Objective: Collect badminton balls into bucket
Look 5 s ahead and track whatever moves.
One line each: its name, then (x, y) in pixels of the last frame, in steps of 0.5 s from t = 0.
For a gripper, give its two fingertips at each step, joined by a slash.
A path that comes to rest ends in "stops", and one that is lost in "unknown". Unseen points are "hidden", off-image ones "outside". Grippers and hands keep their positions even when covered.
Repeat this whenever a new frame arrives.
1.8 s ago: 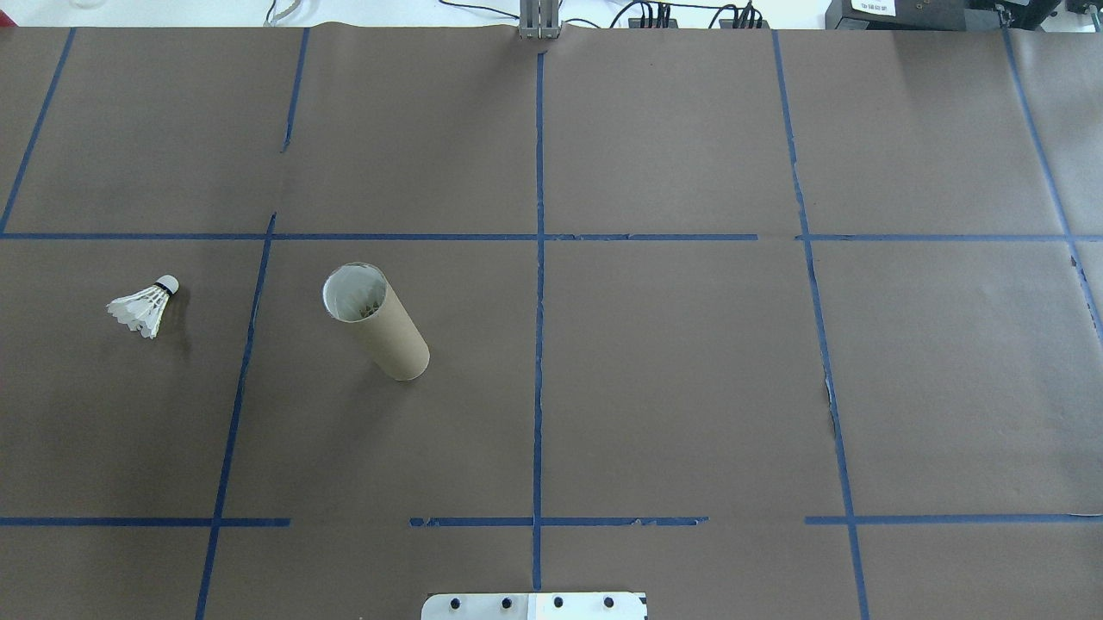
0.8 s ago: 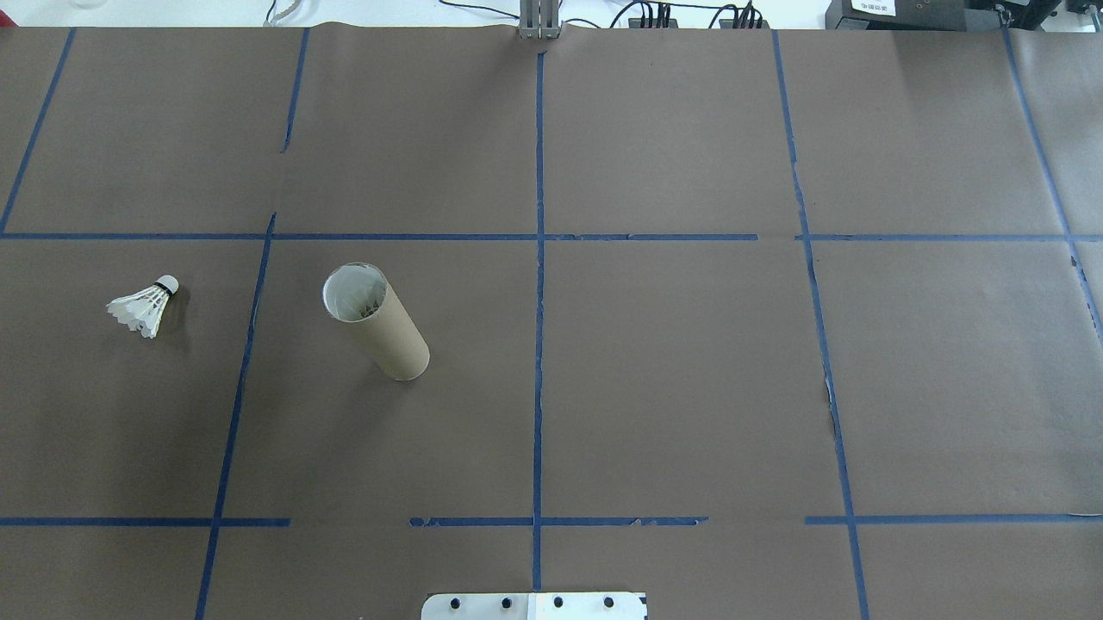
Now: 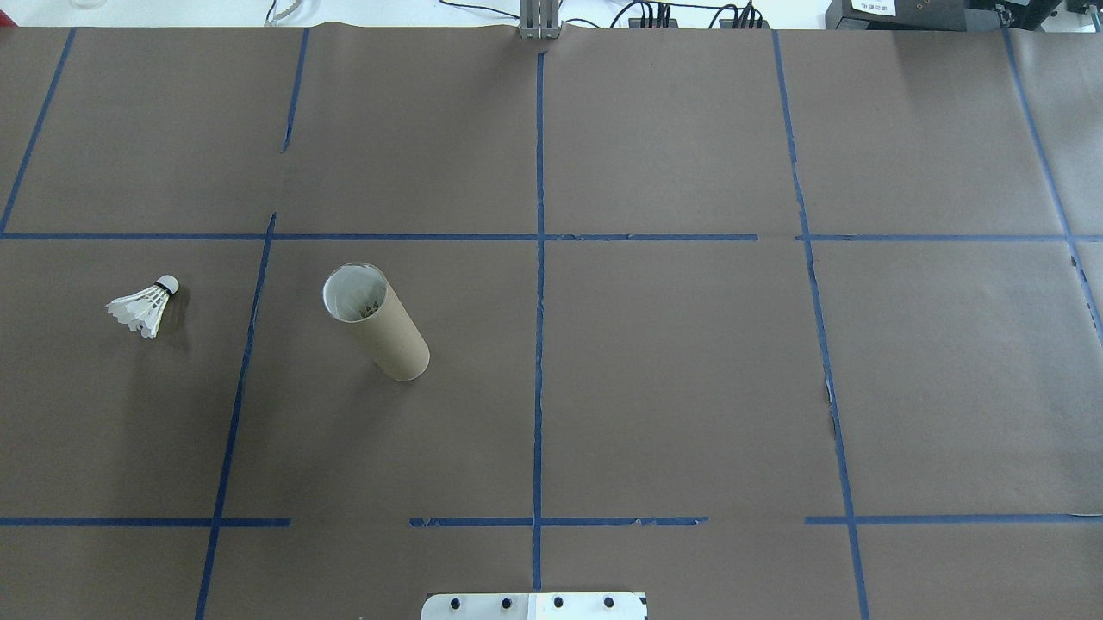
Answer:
white feather shuttlecock: (145, 305) (145, 305) (145, 305) (145, 305) (145, 305) (145, 305) (145, 304) (148, 301) (149, 301) (140, 232) (161, 161)
black robot gripper: outside outside (79, 273)/(40, 320) (131, 284)/(102, 338) (126, 286)/(98, 339) (142, 276)/(118, 326) (153, 274)/(137, 306) (151, 284)/(147, 290) (149, 284)/(147, 290) (147, 212)/(145, 219) (174, 139)/(172, 147)

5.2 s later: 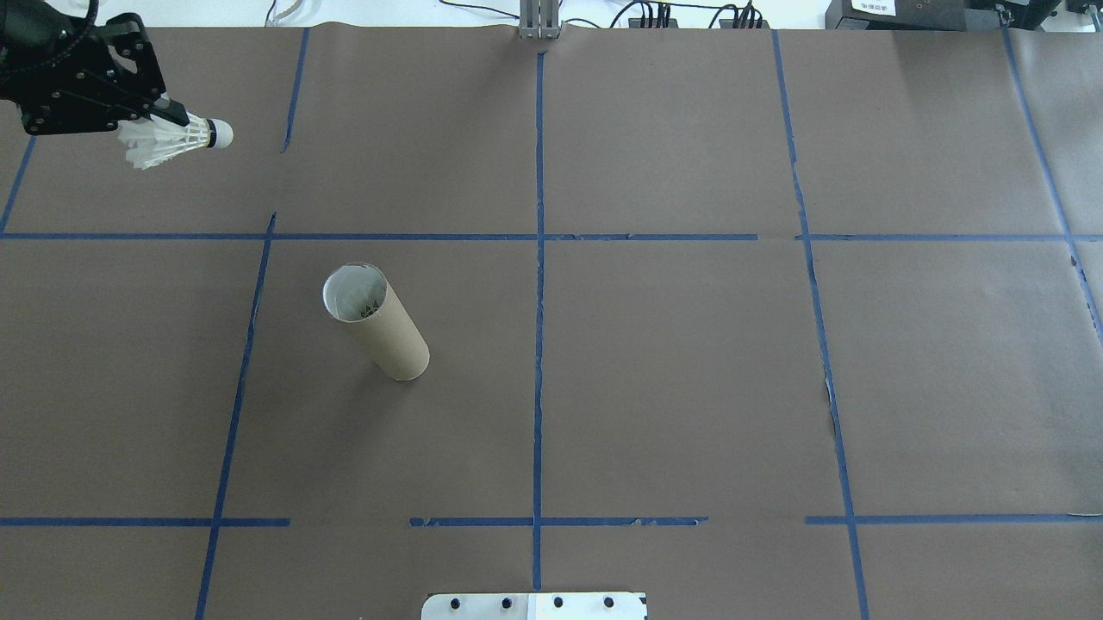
white feather shuttlecock: (171, 138) (243, 197) (276, 259) (298, 266) (307, 268) (318, 280) (342, 288) (355, 293) stops
black robot gripper: (186, 115)/(184, 124) (272, 182)/(268, 189) (314, 250)/(308, 255) (339, 260)/(332, 266) (348, 263)/(341, 268) (356, 273)/(347, 279) (364, 248)/(339, 267) (345, 212)/(310, 237) (267, 147)/(231, 171) (156, 116)/(119, 141) outside

